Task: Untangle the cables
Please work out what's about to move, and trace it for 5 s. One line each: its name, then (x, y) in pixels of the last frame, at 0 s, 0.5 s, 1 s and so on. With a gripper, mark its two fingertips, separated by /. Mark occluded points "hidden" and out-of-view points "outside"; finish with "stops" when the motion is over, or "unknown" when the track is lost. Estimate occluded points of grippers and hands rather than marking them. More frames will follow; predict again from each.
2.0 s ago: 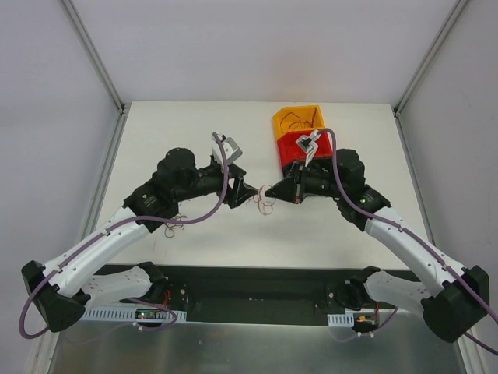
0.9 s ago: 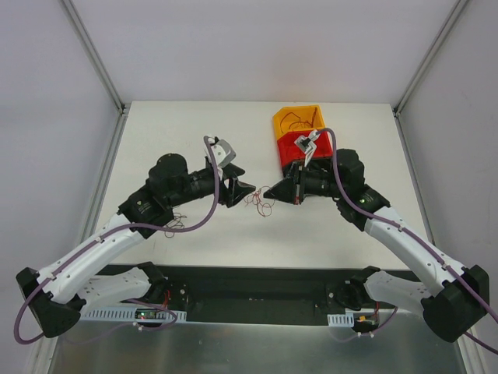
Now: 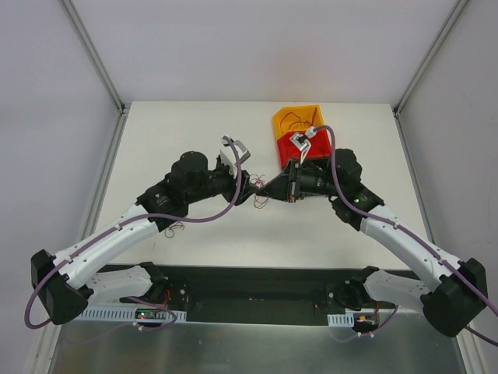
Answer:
thin red cable: (259, 191) (250, 193) (249, 188) (248, 181) (238, 176) (240, 179) (249, 180) (259, 182) (272, 190) (274, 193) (277, 190)
robot's left gripper: (249, 175)/(259, 187) (254, 180)/(255, 181) (254, 178)/(254, 178) (250, 173)/(251, 173) (235, 166)/(235, 166) (238, 168)/(239, 169) (241, 170)/(241, 171) (232, 166)/(241, 172) (246, 176)/(259, 195) (244, 171)/(259, 193) (251, 178)/(260, 190)
robot's right gripper: (256, 192)/(256, 192) (248, 193)/(248, 193) (240, 194)/(241, 192) (237, 193)/(237, 192) (260, 195)/(265, 193) (248, 195)/(255, 193) (241, 194)/(244, 194) (271, 182)/(271, 182) (281, 185)/(281, 185) (288, 185)/(288, 185) (292, 181)/(292, 181)

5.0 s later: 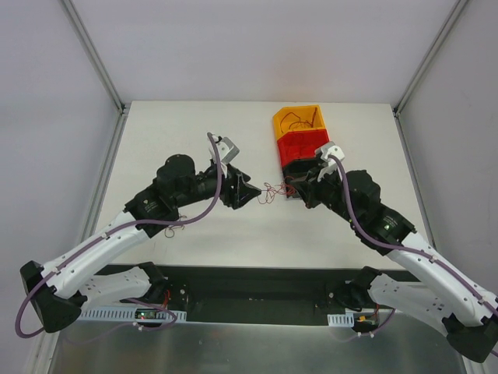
thin red cable: (277, 190) (279, 192) (289, 176) (285, 173) (285, 173) (328, 163) (327, 136) (309, 95) (305, 97) (301, 119) (302, 122)
robot's left gripper: (252, 178)/(261, 190) (264, 191)/(268, 197) (247, 173)/(247, 174) (227, 163)/(228, 163) (223, 160)/(224, 160) (230, 166)/(251, 180) (223, 162)/(246, 177) (226, 163)/(248, 178) (226, 164)/(249, 179) (227, 165)/(250, 180) (231, 168)/(253, 182)
robot's right gripper: (292, 181)/(292, 181) (294, 180)/(294, 180) (334, 171)/(334, 171) (353, 173)/(353, 173) (354, 173)/(354, 173) (351, 145)/(351, 145) (359, 106)/(359, 106) (352, 52)/(352, 52) (335, 70)/(335, 70) (323, 97)/(323, 97) (309, 119)/(313, 118)

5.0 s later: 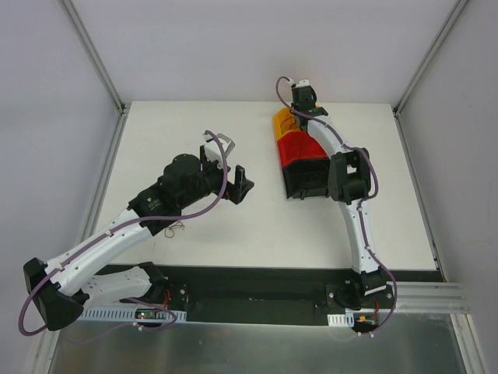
thin dark brown cable: (173, 222) (173, 222) (173, 222) (173, 222) (179, 224) (211, 228) (242, 227) (249, 226) (247, 213) (238, 199) (236, 200)
robot's left gripper: (231, 168)/(253, 182) (230, 167)/(253, 181) (232, 177)/(254, 187) (157, 212)/(180, 196) (174, 227)/(175, 227) (221, 233)/(222, 233) (241, 229)/(241, 229) (242, 228)/(243, 229) (213, 207)/(214, 207) (174, 194)/(175, 193) (173, 195)/(173, 194)
robot's right gripper: (309, 119)/(314, 118) (311, 95)/(328, 92) (297, 176)/(313, 174) (303, 187)/(322, 181) (304, 190)/(322, 184) (285, 212)/(299, 207) (265, 239)/(275, 234) (261, 236)/(261, 236) (310, 204)/(310, 204) (362, 204)/(362, 204) (351, 204)/(355, 204)

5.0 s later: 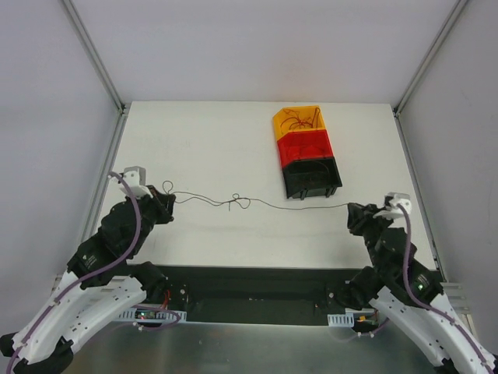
thin dark brown cable: (236, 200) (247, 232) (246, 232) (244, 227) (241, 230) (236, 236) (244, 232) (265, 219) (273, 216) (265, 201) (216, 203)
robot's left gripper: (173, 194)/(174, 194) (223, 210)/(224, 211) (234, 215)/(235, 216) (229, 207)/(241, 215) (224, 207)/(237, 219) (237, 211)/(240, 215) (240, 214)/(240, 214) (252, 208)/(252, 208) (264, 206)/(264, 207) (239, 181)/(239, 181) (228, 178)/(228, 179)
robot's right gripper: (349, 204)/(354, 204) (265, 223)/(279, 212) (238, 221)/(243, 214) (240, 208)/(240, 208) (234, 214)/(234, 214) (228, 220)/(228, 220) (240, 212)/(240, 212) (287, 192)/(287, 192) (282, 193)/(288, 192) (301, 206)/(314, 206) (312, 213)/(335, 213)

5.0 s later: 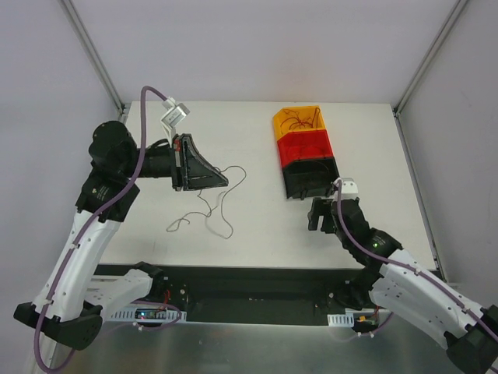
thin dark brown cable: (213, 203) (252, 212) (264, 230) (268, 232) (262, 231) (271, 195) (316, 162) (343, 115) (326, 148) (319, 181) (321, 141)
robot's left gripper: (228, 179)/(228, 180) (249, 199)/(250, 199) (253, 211)/(264, 210) (216, 179)/(233, 182) (206, 176)/(225, 181) (199, 184)/(219, 190) stops
robot's right gripper: (310, 214)/(333, 213) (292, 207)/(315, 200) (280, 219)/(302, 211) (281, 226)/(303, 221) (279, 225)/(279, 225) (279, 174)/(279, 174) (327, 128)/(327, 128) (358, 87)/(358, 87) (336, 133)/(336, 133) (316, 174)/(316, 174) (326, 122)/(326, 122)

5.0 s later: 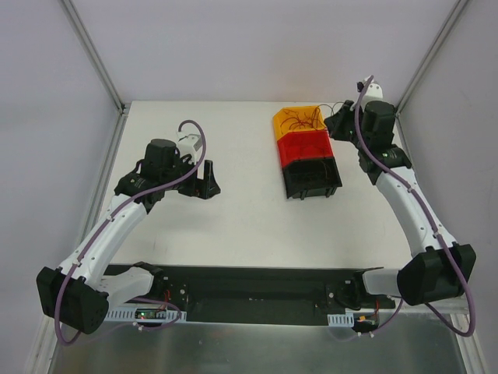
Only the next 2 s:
thin dark brown cable: (321, 139) (313, 167) (309, 174) (306, 176) (305, 177)
robot's right gripper: (326, 120)/(326, 120) (317, 153)/(317, 153) (316, 169)/(316, 169) (315, 171)/(315, 171) (318, 167)/(328, 168)

